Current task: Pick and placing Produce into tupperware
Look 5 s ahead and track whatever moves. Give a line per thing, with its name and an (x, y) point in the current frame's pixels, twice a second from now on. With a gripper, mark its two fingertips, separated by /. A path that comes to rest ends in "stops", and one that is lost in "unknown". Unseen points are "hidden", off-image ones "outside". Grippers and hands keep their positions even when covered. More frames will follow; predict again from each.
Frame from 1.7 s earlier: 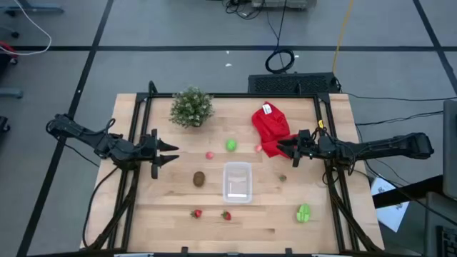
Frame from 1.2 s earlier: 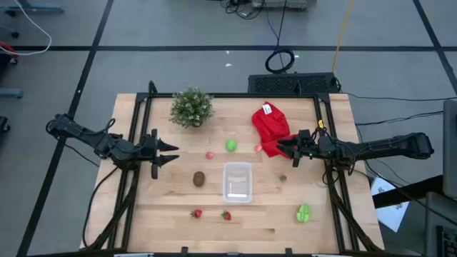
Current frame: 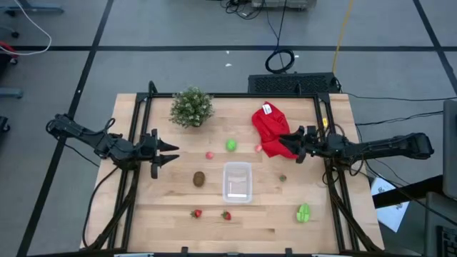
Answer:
robot's left gripper: (180, 150)/(180, 157) (184, 162)/(183, 169) (182, 174)/(181, 181) (186, 171)/(190, 176) (188, 171)/(193, 174) (192, 173)/(202, 177) (194, 177)/(203, 183) (190, 174)/(201, 176) (187, 176)/(199, 178) (198, 176)/(208, 181) (191, 174)/(203, 178)
robot's right gripper: (279, 141)/(279, 137) (277, 149)/(275, 141) (262, 148)/(261, 139) (262, 148)/(261, 140) (262, 157)/(260, 148) (269, 171)/(264, 155) (271, 171)/(266, 156) stops

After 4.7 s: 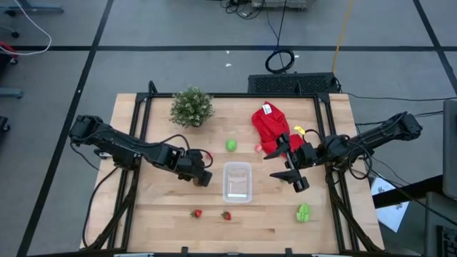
robot's left gripper: (197, 176)/(208, 181) (189, 171)/(201, 175) (192, 171)/(204, 174) (192, 170)/(204, 173) (193, 178)/(205, 180) (194, 178)/(206, 181) (196, 178)/(204, 180) (199, 177)/(208, 180) (219, 178)/(226, 180) (236, 182)/(243, 186) (232, 176)/(240, 181)

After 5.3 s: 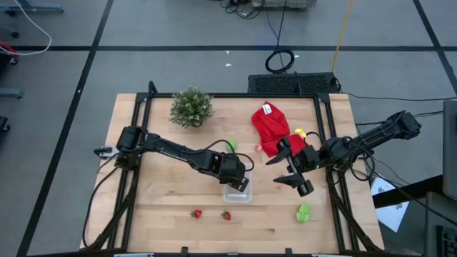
robot's left gripper: (232, 178)/(239, 183) (233, 179)/(241, 184) (235, 180)/(243, 185) (237, 179)/(245, 185) (235, 176)/(244, 182) (213, 163)/(223, 170) (203, 151)/(213, 157) (205, 151)/(214, 156) stops

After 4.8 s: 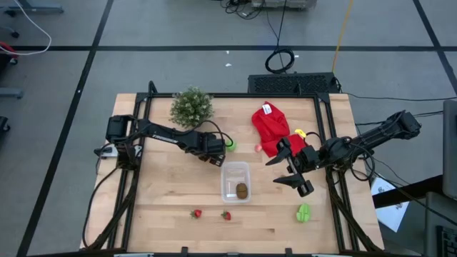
robot's left gripper: (205, 153)/(213, 157) (207, 155)/(210, 157) (216, 163)/(220, 166) (226, 178)/(229, 180) (233, 180)/(236, 183) (233, 176)/(236, 178) stops

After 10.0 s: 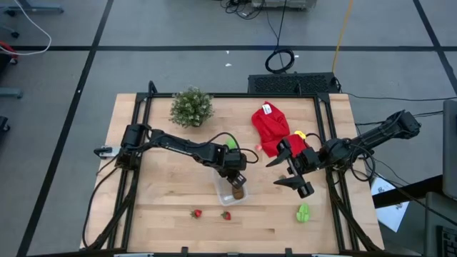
robot's left gripper: (232, 174)/(235, 177) (231, 172)/(236, 177) (231, 170)/(238, 177) (224, 174)/(231, 182) (205, 178)/(213, 185) (211, 173)/(220, 178) (207, 169)/(216, 173) (207, 166)/(217, 170) (211, 168)/(218, 171) (212, 168)/(216, 170) (215, 168)/(215, 168)
robot's right gripper: (274, 182)/(267, 166) (274, 182)/(267, 166) (273, 182)/(266, 167) (272, 183)/(265, 168) (270, 192)/(262, 178) (266, 193)/(259, 179) (266, 193)/(259, 179) (270, 199)/(262, 185) stops

